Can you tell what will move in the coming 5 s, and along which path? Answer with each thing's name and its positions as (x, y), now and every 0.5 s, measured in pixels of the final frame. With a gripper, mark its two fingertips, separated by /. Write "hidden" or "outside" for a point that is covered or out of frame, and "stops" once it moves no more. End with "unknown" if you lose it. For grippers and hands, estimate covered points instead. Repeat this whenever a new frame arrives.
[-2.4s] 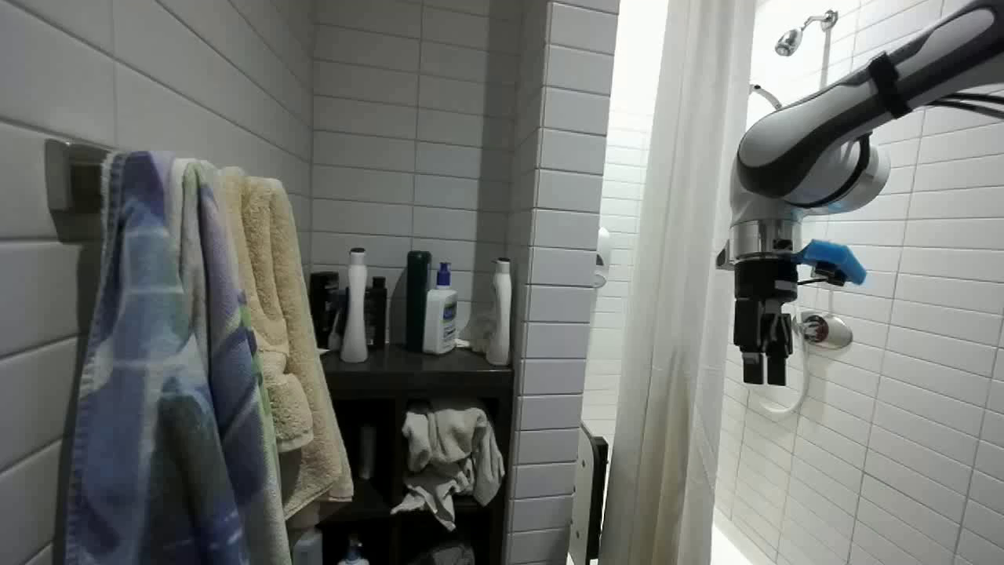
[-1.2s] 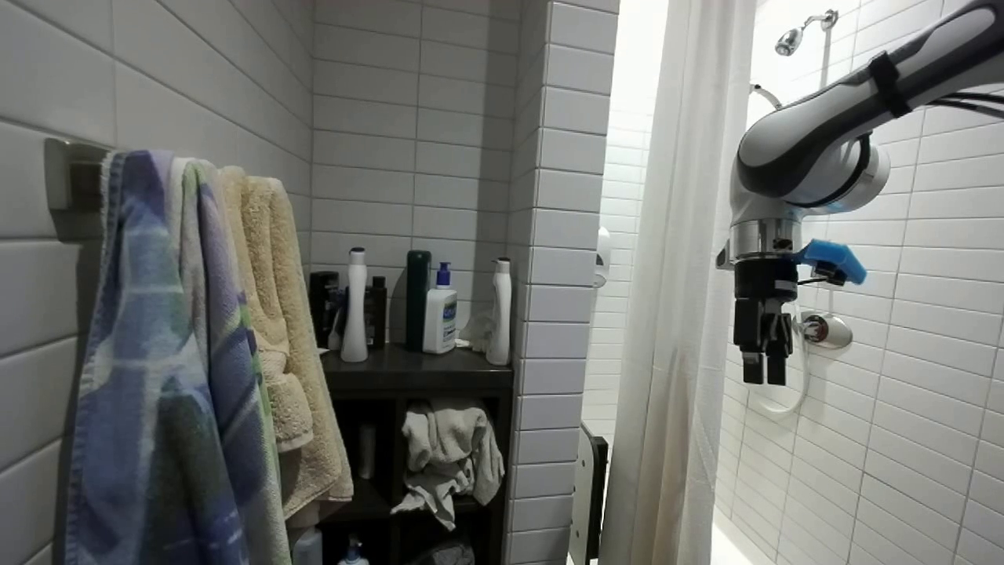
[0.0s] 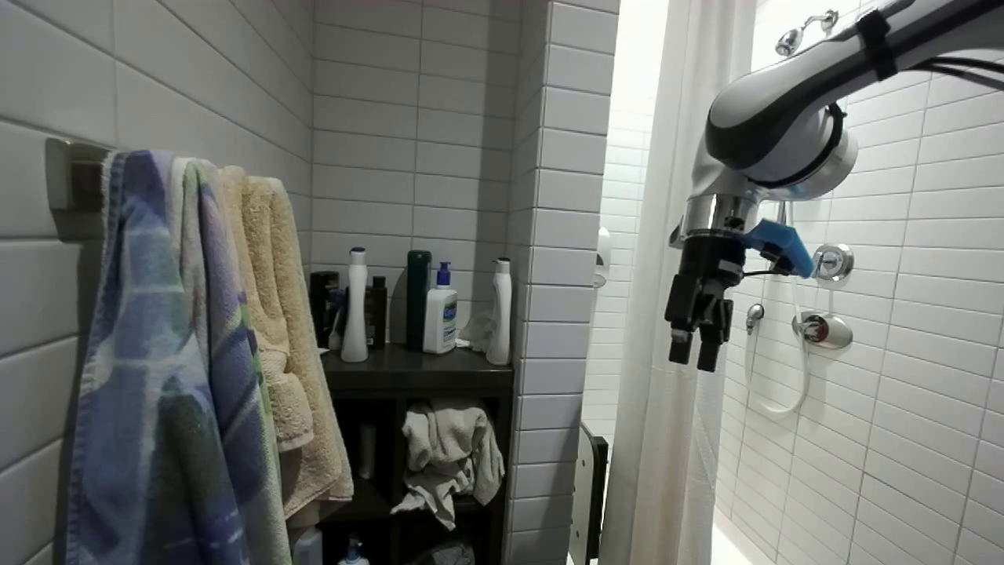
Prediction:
gripper: (705, 372)/(680, 365) (642, 345)/(615, 331) (580, 315)/(552, 298) (534, 301)/(503, 284) (500, 291)/(465, 274) (465, 281)/(427, 264) (457, 280)/(417, 263) (449, 258)/(407, 240) (415, 227)/(369, 205) (374, 217)/(326, 198) (344, 219)/(293, 200)

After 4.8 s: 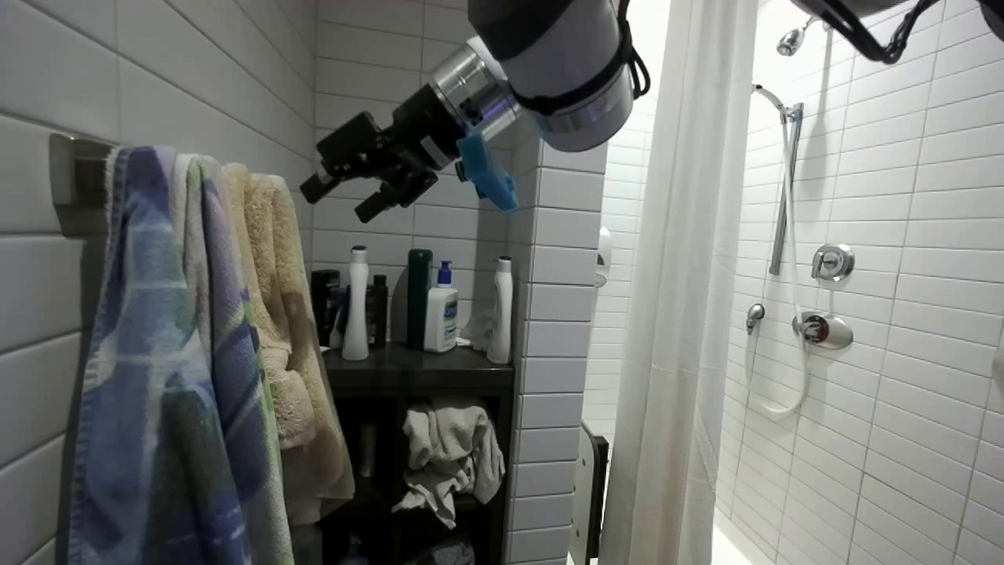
gripper: (356, 218)/(307, 199) (328, 227)/(276, 210) (320, 239)/(269, 225) (308, 230)/(258, 218) (306, 241)/(258, 233) (301, 240)/(255, 234) (289, 240)/(242, 234) (281, 241)/(233, 236) (266, 241)/(234, 238) (259, 240)/(239, 238) (262, 239)/(243, 237)

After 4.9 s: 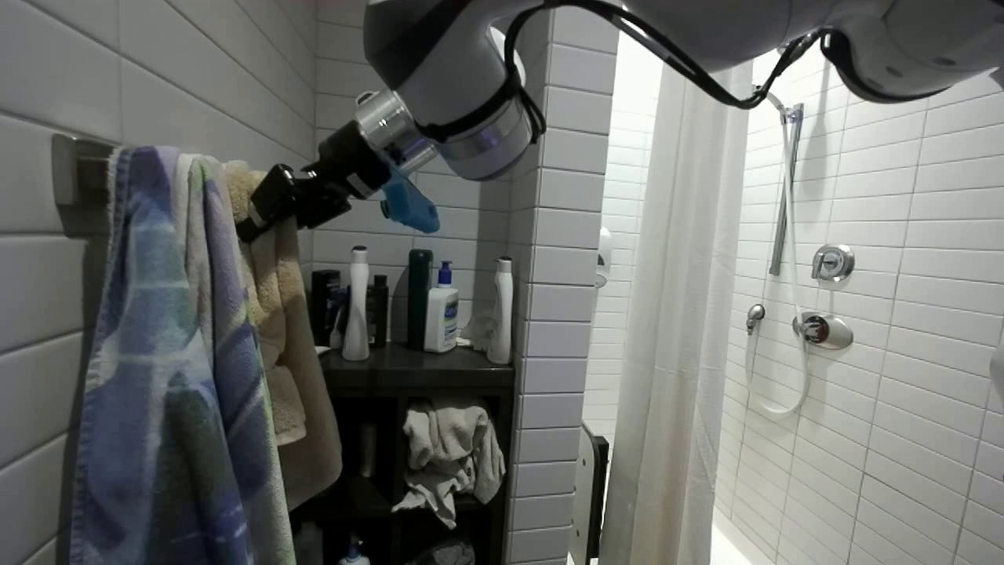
gripper: (260, 239)/(241, 237) (270, 235)/(252, 232) (289, 195)/(270, 188) (308, 115)/(289, 102) (320, 131)/(284, 108) (340, 188)/(292, 163) (326, 218)/(277, 188) (331, 240)/(284, 215) (326, 225)/(282, 214) (318, 236)/(279, 234) (291, 218)/(251, 215)

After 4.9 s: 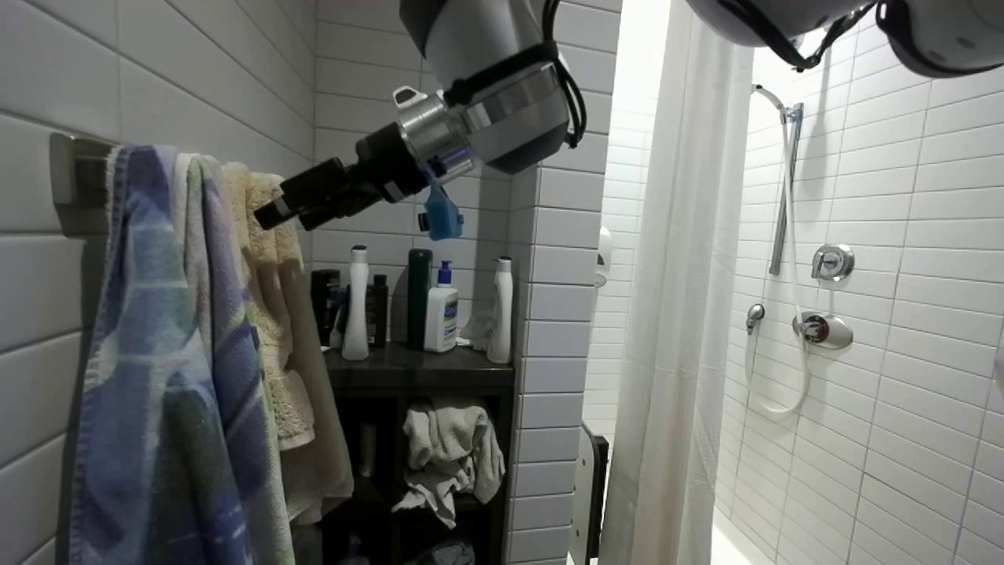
gripper: (300, 225)/(260, 224) (285, 219)/(245, 217) (292, 231)/(253, 228) (304, 254)/(268, 255) (290, 239)/(254, 239) (292, 245)/(258, 247) (293, 254)/(263, 257) (279, 254)/(247, 258) (263, 252)/(231, 256) (254, 251)/(221, 253) (246, 253)/(224, 254)

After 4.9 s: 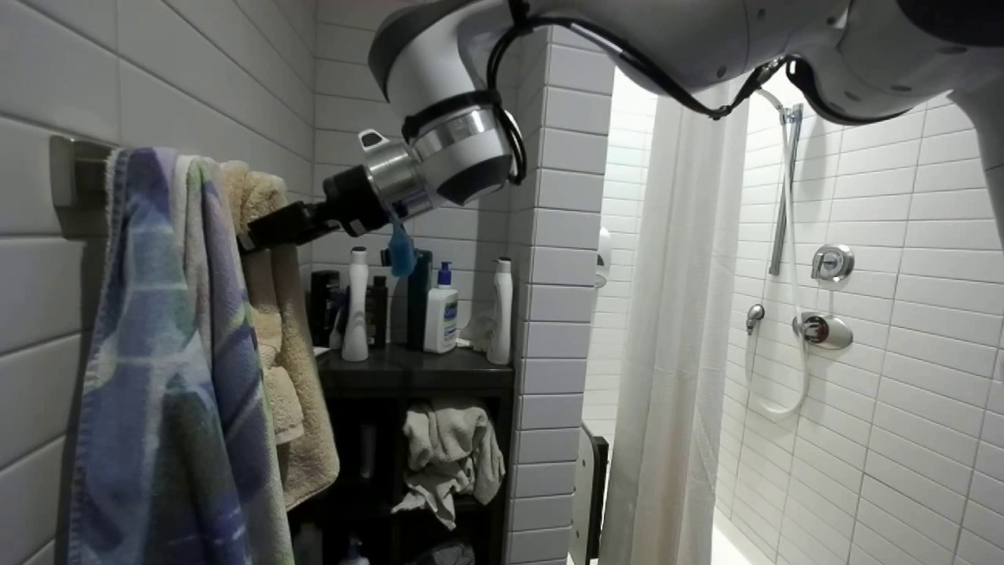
gripper: (248, 252)/(222, 254) (242, 253)/(227, 254) (242, 250)/(228, 251) (244, 235)/(229, 235) (265, 225)/(249, 225) (306, 122)/(289, 116) (329, 79)/(301, 62) (334, 98)/(290, 69) (326, 134)/(278, 94) (320, 145)/(273, 84) (313, 169)/(273, 96)

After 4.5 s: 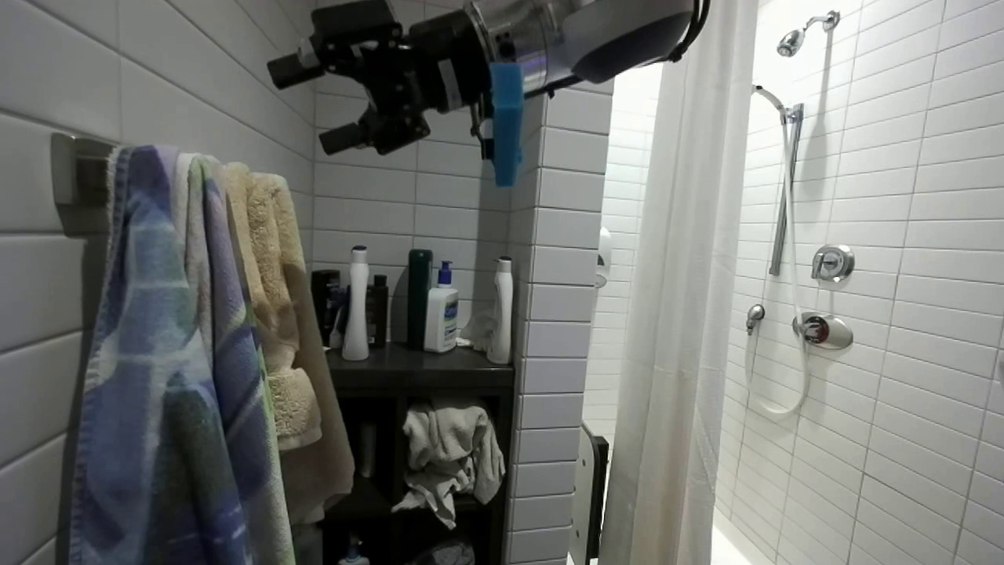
gripper: (318, 144)/(272, 81) (314, 173)/(275, 102) (319, 210)/(283, 149) (282, 199)/(240, 133) (283, 224)/(241, 165) (288, 261)/(252, 213) (269, 252)/(229, 207) (253, 247)/(208, 205) (234, 255)/(185, 213) (212, 255)/(158, 212) (196, 255)/(153, 223)

